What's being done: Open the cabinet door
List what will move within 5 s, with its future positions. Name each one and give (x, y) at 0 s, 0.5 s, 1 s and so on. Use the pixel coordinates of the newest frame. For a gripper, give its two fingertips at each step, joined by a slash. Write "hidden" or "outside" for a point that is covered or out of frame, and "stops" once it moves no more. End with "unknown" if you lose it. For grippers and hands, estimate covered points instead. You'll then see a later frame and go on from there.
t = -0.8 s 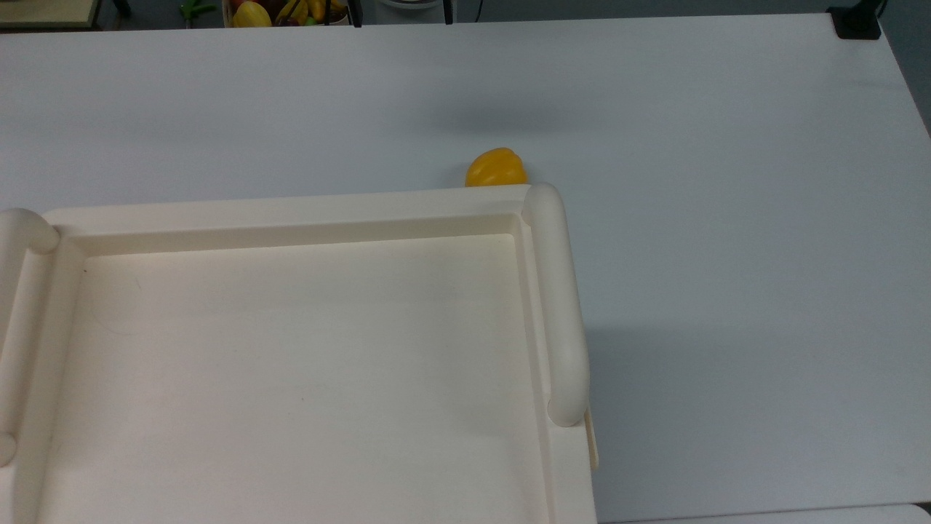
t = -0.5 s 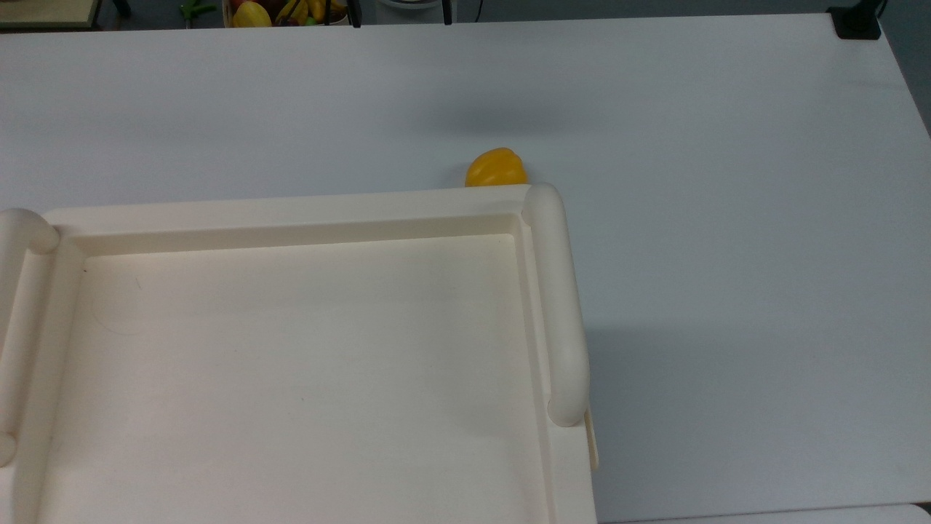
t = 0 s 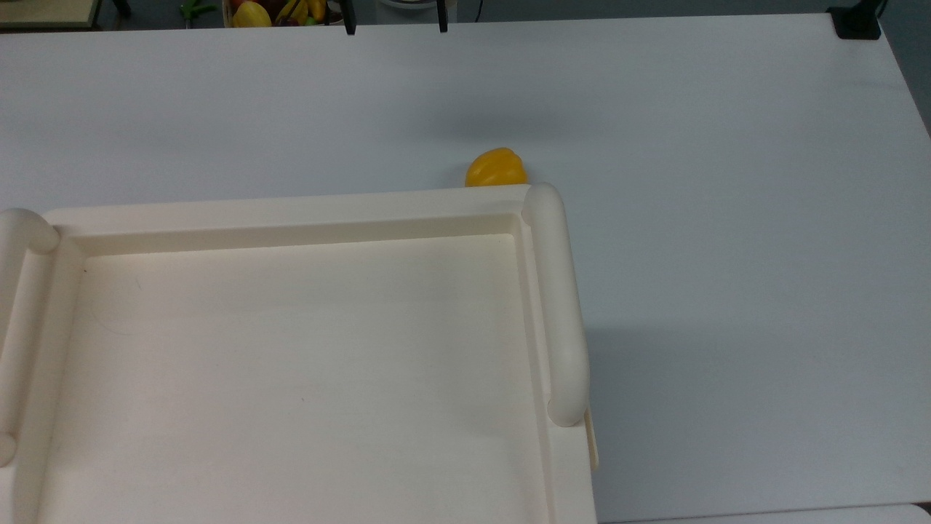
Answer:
cream cabinet door: hidden hidden hidden hidden hidden hidden hidden (304, 221) (259, 173) (203, 152) (155, 153)
gripper: (355, 20)/(441, 19) (355, 89)/(444, 85) (390, 163)/(462, 158) (426, 219)/(497, 211) (439, 254)/(490, 249) (458, 256)/(473, 255) (451, 229)/(466, 227) (423, 160)/(437, 160) (322, 63)/(342, 65) outside outside

